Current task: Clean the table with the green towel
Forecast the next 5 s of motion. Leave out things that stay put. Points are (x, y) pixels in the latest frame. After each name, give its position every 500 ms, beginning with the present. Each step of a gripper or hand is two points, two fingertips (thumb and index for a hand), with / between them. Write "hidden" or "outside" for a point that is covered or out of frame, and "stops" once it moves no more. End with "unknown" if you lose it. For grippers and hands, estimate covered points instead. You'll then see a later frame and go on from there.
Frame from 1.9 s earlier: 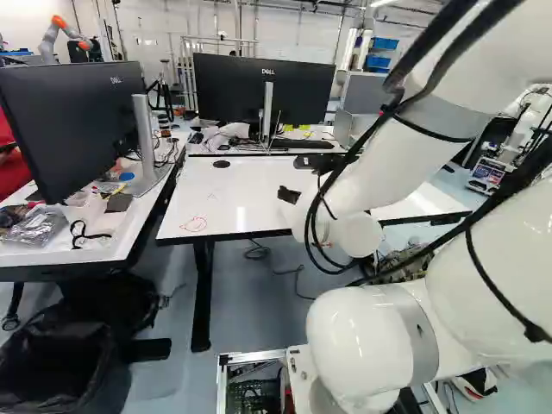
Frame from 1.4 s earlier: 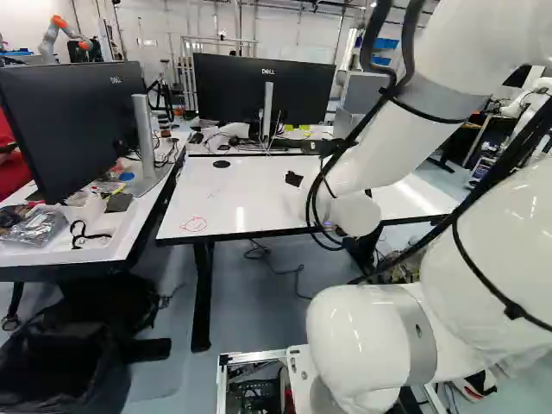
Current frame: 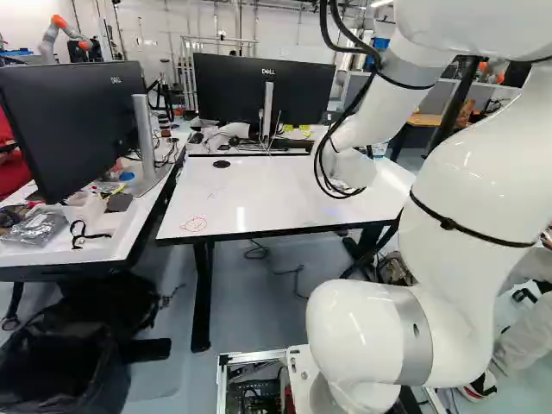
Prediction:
human hand on the left: (547, 231)/(543, 235) (543, 228)/(538, 233) (539, 225)/(533, 231) (537, 223)/(531, 229) stops
robot's right gripper: (313, 146)/(346, 149) (317, 142)/(348, 145) (319, 139)/(349, 143) (320, 141)/(349, 145) (322, 146)/(350, 150) (326, 155)/(352, 159) (327, 162)/(354, 166) (334, 164)/(346, 166) (338, 164)/(341, 164) (338, 158)/(342, 159) (334, 153)/(337, 154)

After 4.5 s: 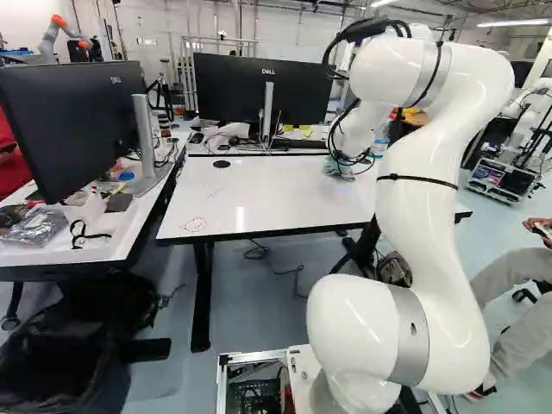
green towel: (340, 166) (334, 161) (328, 156) (319, 155) (309, 156) (298, 157) (288, 158) (277, 160) (266, 162) (255, 166) (243, 171)
robot's right gripper: (338, 158)/(342, 159) (334, 153)/(337, 154) (327, 147)/(331, 148) (318, 147)/(322, 147) (308, 147)/(312, 148) (297, 148)/(301, 148) (286, 149)/(290, 149) (274, 150)/(278, 150) (262, 151)/(266, 151) (250, 155)/(254, 155) (239, 163)/(243, 162)

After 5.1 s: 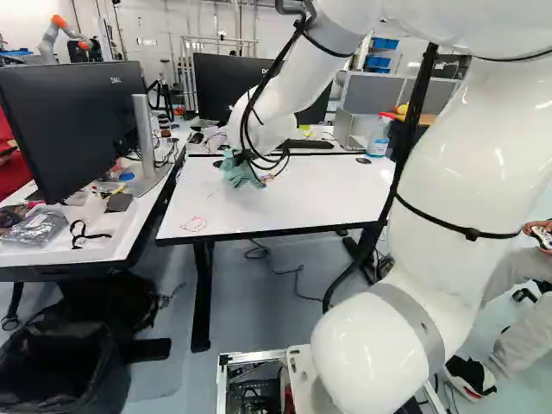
green towel: (241, 173) (234, 179) (231, 184) (232, 190) (233, 191) (234, 192) (233, 193) (228, 191) (220, 186) (210, 191) (205, 198)
robot's right gripper: (237, 164)/(241, 164) (229, 171)/(234, 170) (225, 178)/(230, 177) (227, 185)/(232, 184) (230, 186)/(234, 185) (230, 188)/(234, 187) (230, 192)/(235, 191) (225, 188)/(229, 187) (215, 184)/(219, 183) (204, 188)/(208, 187) (199, 195)/(203, 194)

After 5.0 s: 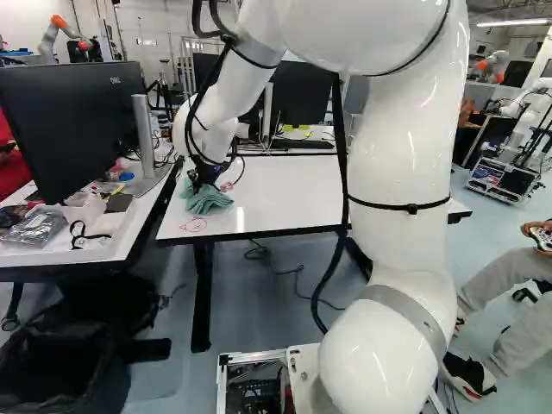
green towel: (205, 198) (211, 198) (218, 193) (216, 190) (212, 189) (208, 188) (204, 194) (210, 197) (219, 196) (226, 189) (234, 183)
robot's right gripper: (199, 195)/(203, 194) (208, 195)/(212, 194) (218, 189)/(222, 188) (219, 182)/(223, 181) (210, 180)/(214, 179) (201, 185)/(205, 184) (198, 193)/(202, 191) (206, 196)/(210, 195) (219, 196)/(223, 195) (220, 189)/(225, 188) (232, 176)/(236, 175)

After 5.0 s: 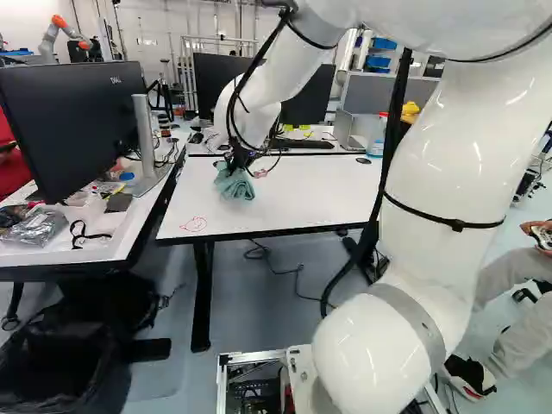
green towel: (234, 183) (240, 181) (246, 179) (249, 178) (246, 175) (238, 172) (227, 174) (216, 181) (204, 187) (202, 193) (208, 205)
human hand on the right: (544, 246)/(536, 248) (543, 244)/(534, 247) (542, 242)/(532, 245) (538, 241)/(529, 244) (531, 246)/(521, 249) (525, 256)/(515, 260) (523, 265)/(514, 267) outside outside outside outside
robot's right gripper: (232, 176)/(236, 175) (240, 170)/(245, 169) (246, 171)/(251, 170) (246, 171)/(251, 170) (246, 170)/(250, 169) (234, 162)/(238, 161) (223, 166)/(227, 166) (211, 173)/(216, 172) (197, 179)/(203, 178) (195, 183)/(201, 182) (202, 198)/(207, 196)

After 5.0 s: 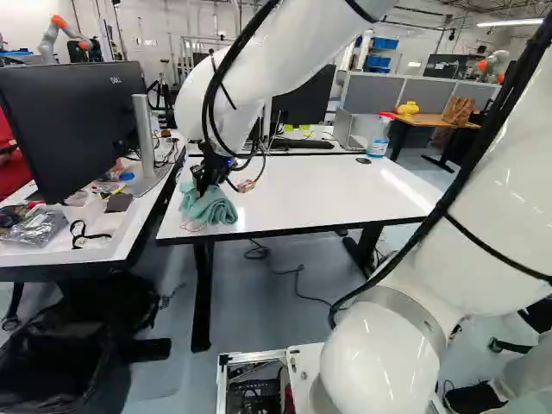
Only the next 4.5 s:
green towel: (208, 205) (210, 212) (212, 219) (213, 225) (212, 227) (208, 223) (201, 217) (191, 225) (204, 226) (217, 227)
human hand on the left: outside outside outside (527, 242)/(519, 244) (526, 242)/(519, 244) (519, 241)/(510, 244) (508, 240)/(497, 243) (508, 240)/(497, 243) outside outside
human hand on the right: outside outside (523, 266)/(512, 268) (522, 260)/(511, 267) (522, 256)/(510, 265) (521, 255)/(506, 263) (519, 254)/(500, 260) (519, 254)/(500, 260) (518, 257)/(502, 262) (518, 259)/(503, 264)
robot's right gripper: (202, 198)/(207, 196) (205, 207)/(211, 205) (206, 212)/(211, 210) (207, 221)/(213, 219) (208, 224)/(213, 222) (207, 222)/(212, 220) (196, 215)/(202, 214) (186, 223)/(191, 221) (195, 230)/(200, 227) (213, 227)/(218, 225)

